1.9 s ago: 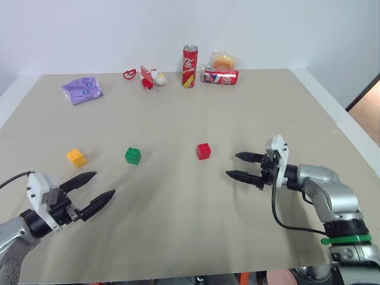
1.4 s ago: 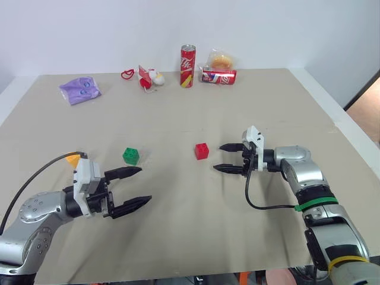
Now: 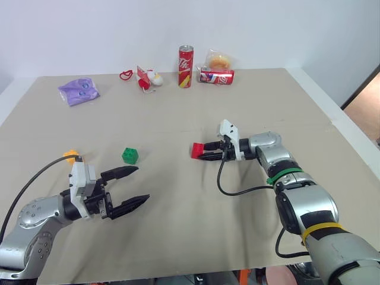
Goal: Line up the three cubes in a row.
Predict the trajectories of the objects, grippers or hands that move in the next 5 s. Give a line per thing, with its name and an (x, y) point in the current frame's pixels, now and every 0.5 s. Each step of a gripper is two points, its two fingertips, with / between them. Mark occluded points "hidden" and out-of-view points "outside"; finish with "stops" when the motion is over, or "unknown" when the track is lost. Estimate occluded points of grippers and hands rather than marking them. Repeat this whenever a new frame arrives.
red cube: (198, 151) (199, 154) (200, 171) stops
left gripper: (139, 167)/(150, 195) (139, 167)/(149, 194) (142, 172)/(150, 201) (142, 174)/(148, 202) (140, 173)/(147, 201) (133, 169)/(142, 194) (118, 150)/(136, 161) (116, 147)/(136, 154) (117, 150)/(137, 155) (118, 154)/(137, 156) (119, 156)/(135, 157)
right gripper: (198, 147)/(197, 157) (200, 150)/(199, 161) (202, 166)/(201, 178) (203, 169)/(203, 183) (208, 166)/(210, 185) (220, 157)/(223, 181) (212, 118)/(211, 143) (200, 122)/(199, 149) (198, 129)/(197, 156) (197, 133)/(196, 160) (197, 133)/(196, 160)

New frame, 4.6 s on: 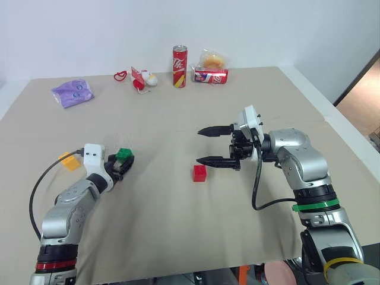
green cube: (124, 156) (126, 156) (159, 169) (168, 170) (172, 173) (171, 174) (168, 174) (166, 175) (169, 174) stops
yellow cube: (69, 161) (70, 162) (70, 162) (70, 161) (70, 161) (67, 162) (63, 163) (62, 163) (66, 162) stops
left gripper: (118, 155)/(134, 156) (119, 156)/(135, 157) (157, 166)/(166, 176) (166, 165)/(175, 178) (170, 167)/(177, 181) (164, 166)/(170, 183) (153, 164)/(157, 185) (135, 162)/(139, 185) (99, 127)/(121, 135) (47, 142)/(78, 137) (42, 153)/(67, 146)
right gripper: (197, 133)/(196, 160) (197, 133)/(196, 160) (199, 140)/(201, 170) (212, 150)/(215, 182) (217, 157)/(219, 187) (218, 155)/(220, 185) (217, 150)/(219, 180) (214, 145)/(216, 176) (204, 143)/(208, 173) (200, 145)/(204, 175) (198, 145)/(203, 176)

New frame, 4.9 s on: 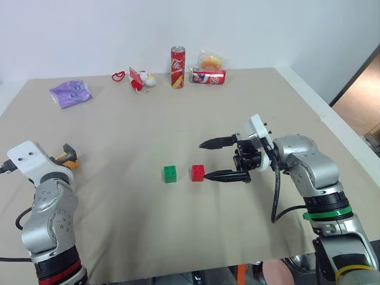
yellow cube: (68, 162) (67, 161) (67, 161) (76, 146) (118, 149) (143, 165) (140, 171) (137, 178) (140, 176) stops
left gripper: (40, 152)/(66, 144) (51, 156)/(72, 152) (62, 161)/(78, 159) (71, 147)/(85, 144) (114, 150)/(128, 154) (140, 164)/(152, 173) (138, 169)/(147, 179) (136, 174)/(143, 187) (139, 172)/(145, 185) (141, 170)/(148, 183) (147, 162)/(148, 186)
right gripper: (199, 146)/(204, 176) (197, 142)/(200, 172) (194, 138)/(197, 169) (196, 139)/(199, 170) (208, 147)/(212, 178) (229, 155)/(231, 185) (232, 153)/(233, 183) (231, 150)/(231, 180) (230, 150)/(231, 179) (230, 148)/(230, 178) (227, 148)/(228, 178)

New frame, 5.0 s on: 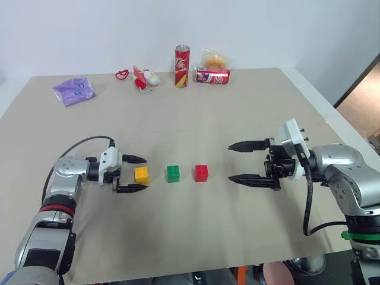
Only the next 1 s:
left gripper: (147, 162)/(148, 186) (113, 154)/(122, 168) (78, 147)/(97, 150)
right gripper: (227, 148)/(228, 178) (229, 133)/(224, 158) (231, 118)/(219, 139)

